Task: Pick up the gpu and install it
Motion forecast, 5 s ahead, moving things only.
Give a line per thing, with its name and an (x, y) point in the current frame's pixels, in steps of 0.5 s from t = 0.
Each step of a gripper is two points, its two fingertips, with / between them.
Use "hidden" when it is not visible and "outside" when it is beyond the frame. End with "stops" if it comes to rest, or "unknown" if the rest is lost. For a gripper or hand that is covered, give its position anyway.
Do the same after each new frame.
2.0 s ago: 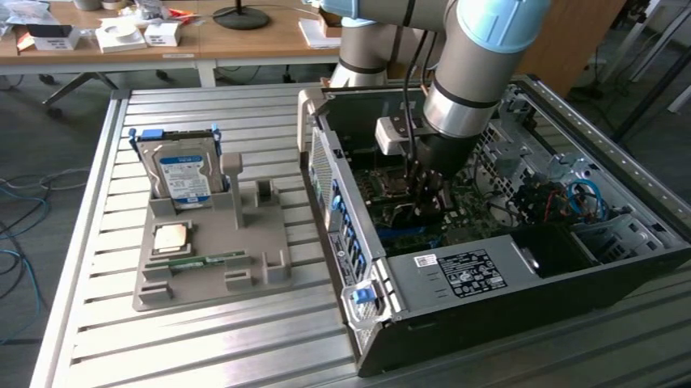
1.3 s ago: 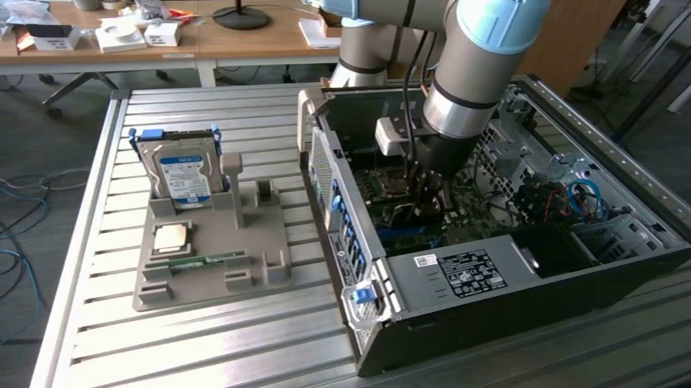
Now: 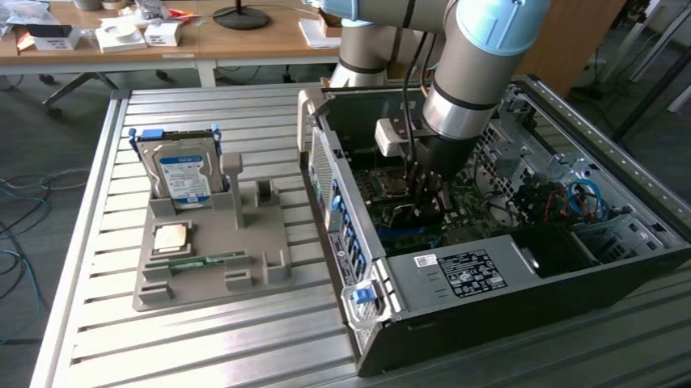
gripper: (410, 210)/(414, 219) (410, 210)/(414, 219) (410, 210)/(414, 219) (409, 208)/(415, 221) (410, 208)/(415, 220) (410, 206)/(416, 219) (411, 203)/(417, 216) (412, 201)/(418, 213) (413, 197)/(419, 210) (415, 193)/(420, 206) (416, 190)/(421, 203)

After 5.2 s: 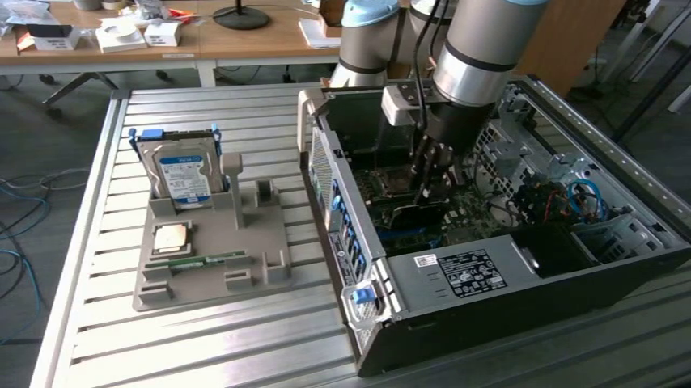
gripper: (416, 189)/(422, 202) (417, 186)/(423, 199) (418, 184)/(424, 197) (418, 182)/(424, 195) (418, 182)/(425, 194) (419, 180)/(425, 193) (420, 177)/(426, 190) (420, 177)/(426, 190) (420, 177)/(426, 190) (421, 178)/(426, 189) (423, 183)/(423, 183)

